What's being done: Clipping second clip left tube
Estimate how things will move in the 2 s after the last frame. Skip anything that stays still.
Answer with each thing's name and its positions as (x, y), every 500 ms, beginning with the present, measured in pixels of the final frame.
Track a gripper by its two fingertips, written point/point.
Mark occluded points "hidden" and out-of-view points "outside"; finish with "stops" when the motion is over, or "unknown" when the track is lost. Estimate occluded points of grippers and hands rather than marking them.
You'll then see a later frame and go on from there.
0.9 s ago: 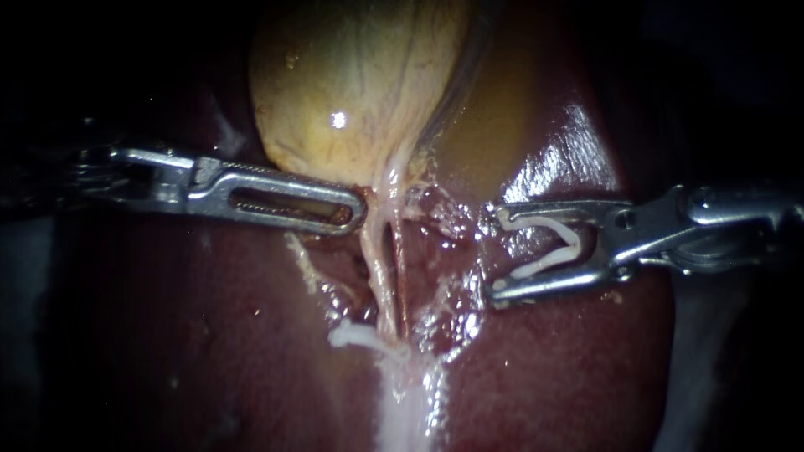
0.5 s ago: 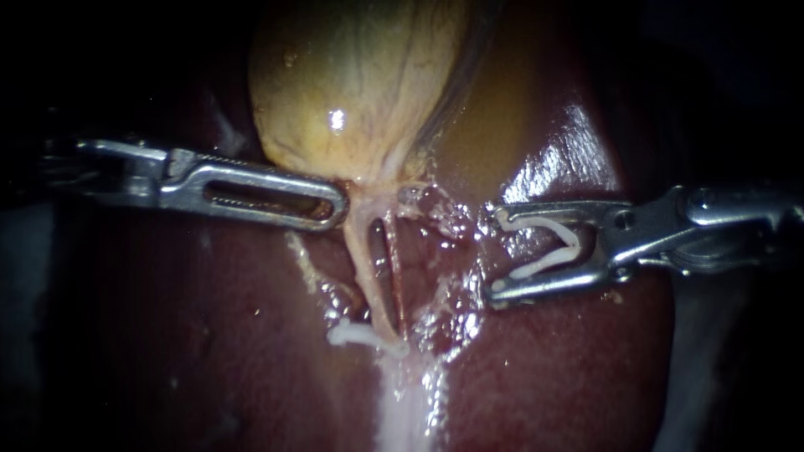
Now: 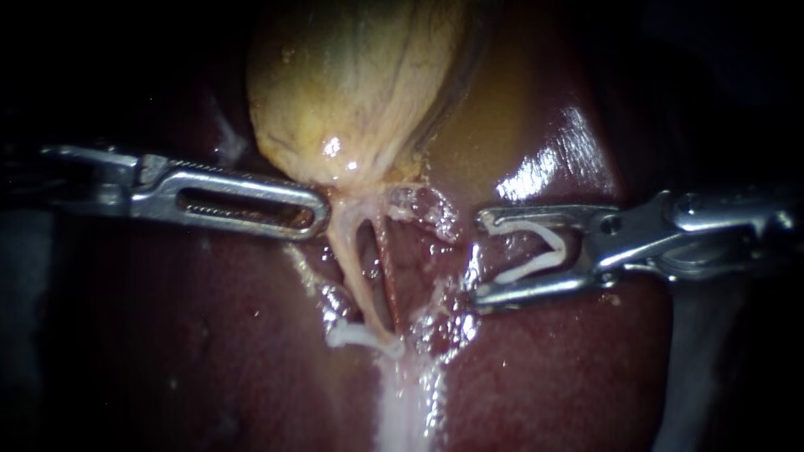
white surgical clip: (528, 252) (435, 290) (382, 313) (352, 339) (352, 330)
right gripper: (479, 218)/(471, 303) (389, 256)/(376, 338) (359, 279)/(327, 360) (329, 305)/(303, 383) (308, 324)/(304, 343)

